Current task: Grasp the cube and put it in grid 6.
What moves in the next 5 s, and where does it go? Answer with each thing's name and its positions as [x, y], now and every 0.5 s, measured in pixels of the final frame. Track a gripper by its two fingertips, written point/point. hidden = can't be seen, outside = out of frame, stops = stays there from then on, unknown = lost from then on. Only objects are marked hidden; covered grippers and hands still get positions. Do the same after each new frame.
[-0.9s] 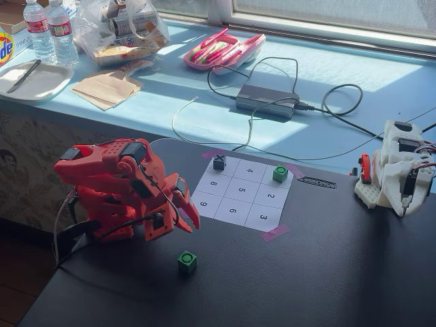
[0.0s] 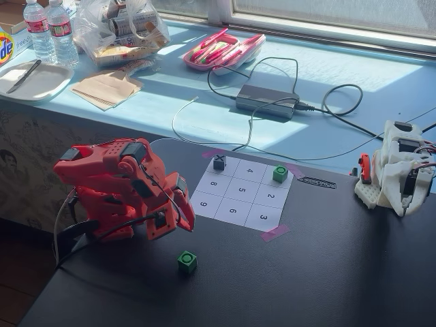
green cube marked O: [187, 262] [187, 262] [187, 262] [187, 262] [187, 263] [221, 217] [234, 203] [233, 208] stops
gripper: [182, 232]/[182, 232] [183, 221]/[210, 219] [187, 229]/[213, 249] [175, 252]/[197, 276] [186, 261]/[192, 267] [232, 207]/[241, 207] [218, 207]/[226, 206] [223, 210]/[231, 208] [220, 200]/[252, 190] [218, 211]/[247, 193] [183, 241]/[200, 238]

